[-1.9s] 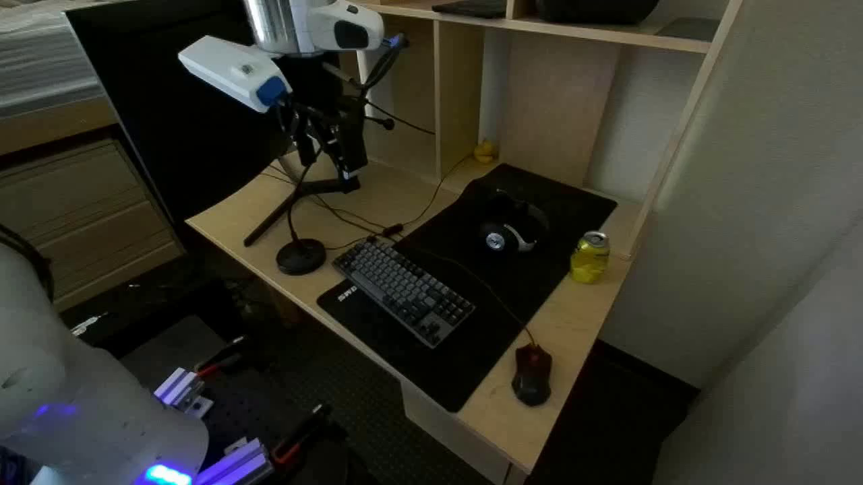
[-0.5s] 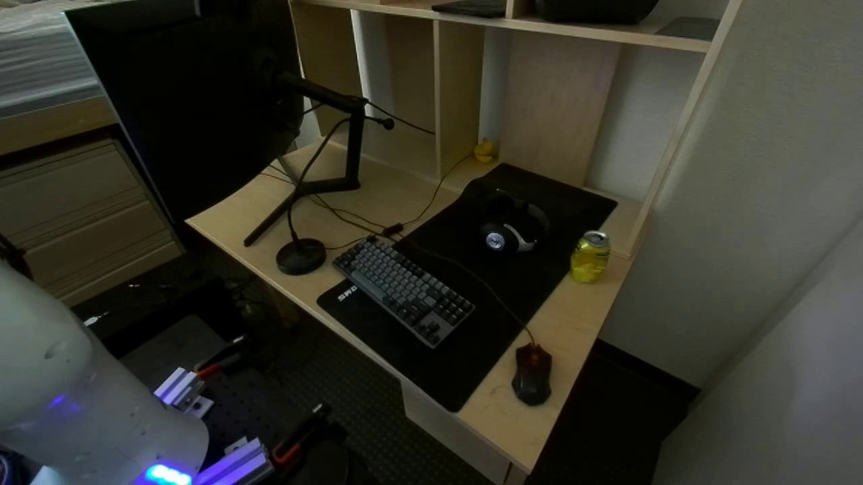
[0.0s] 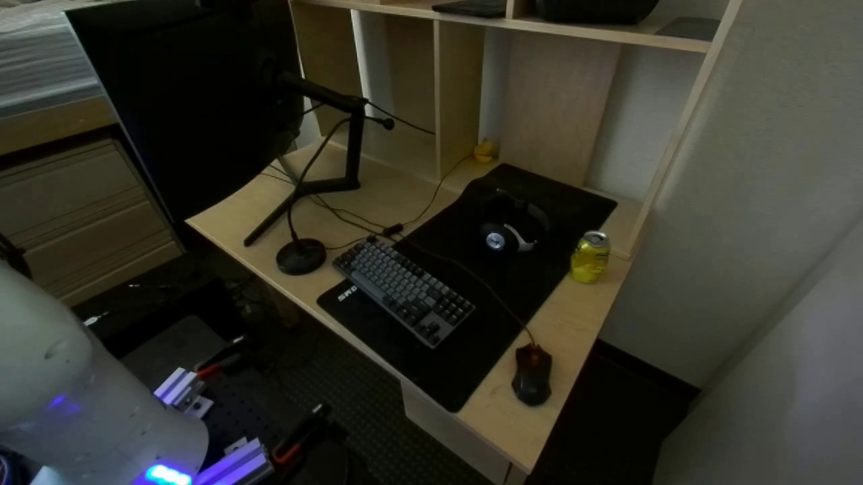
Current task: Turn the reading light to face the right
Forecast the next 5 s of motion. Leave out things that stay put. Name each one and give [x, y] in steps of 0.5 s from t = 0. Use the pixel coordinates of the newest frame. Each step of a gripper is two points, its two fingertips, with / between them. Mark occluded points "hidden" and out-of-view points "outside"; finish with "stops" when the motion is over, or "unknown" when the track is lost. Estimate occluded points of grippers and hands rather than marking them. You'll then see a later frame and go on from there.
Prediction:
black gooseneck reading light: [316, 206] [316, 206] [316, 206] [316, 206] [316, 206] [316, 206] [316, 206] [316, 206] [316, 206] [318, 206] [330, 193]
gripper: [203, 5]/outside [98, 0]/outside outside [191, 41]/[153, 19] [247, 70]/[219, 49] [306, 105]/[279, 89] [323, 123]/[297, 109] [337, 140]/[312, 125] [340, 151]/[320, 139] [336, 150]/[329, 146] [337, 157]/[336, 157]

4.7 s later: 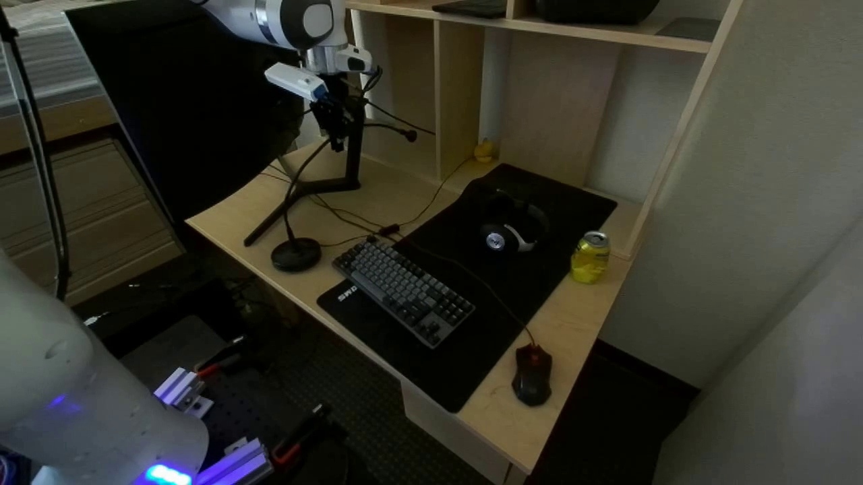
black gooseneck reading light: [318, 206] [336, 186] [354, 167] [349, 166] [328, 179] [309, 190] [320, 193] [325, 205] stops
gripper: [338, 151]/[335, 149] [330, 158]/[329, 157] [325, 131]/[326, 130] [319, 120]/[320, 119] [286, 126]/[287, 125] [285, 136]/[287, 134] [284, 137]/[285, 134] [294, 141]/[294, 138] [286, 136]/[286, 133] [279, 136]/[278, 133] [285, 129]/[285, 126]

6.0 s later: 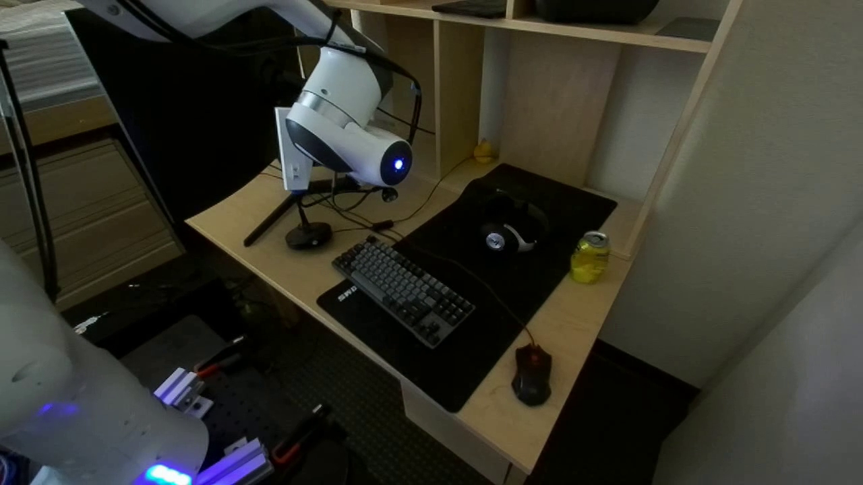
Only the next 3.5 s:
black gooseneck reading light: [324, 198] [325, 198] [325, 195] [331, 193] [337, 193] [341, 195] [341, 199] [339, 202]
gripper: [294, 129]/[293, 126] [294, 129]/[293, 126] [302, 125]/[302, 122] [309, 125]/[309, 123] [313, 134]/[313, 125] [319, 166]/[325, 137] [319, 193]/[327, 157] [324, 173]/[327, 134]

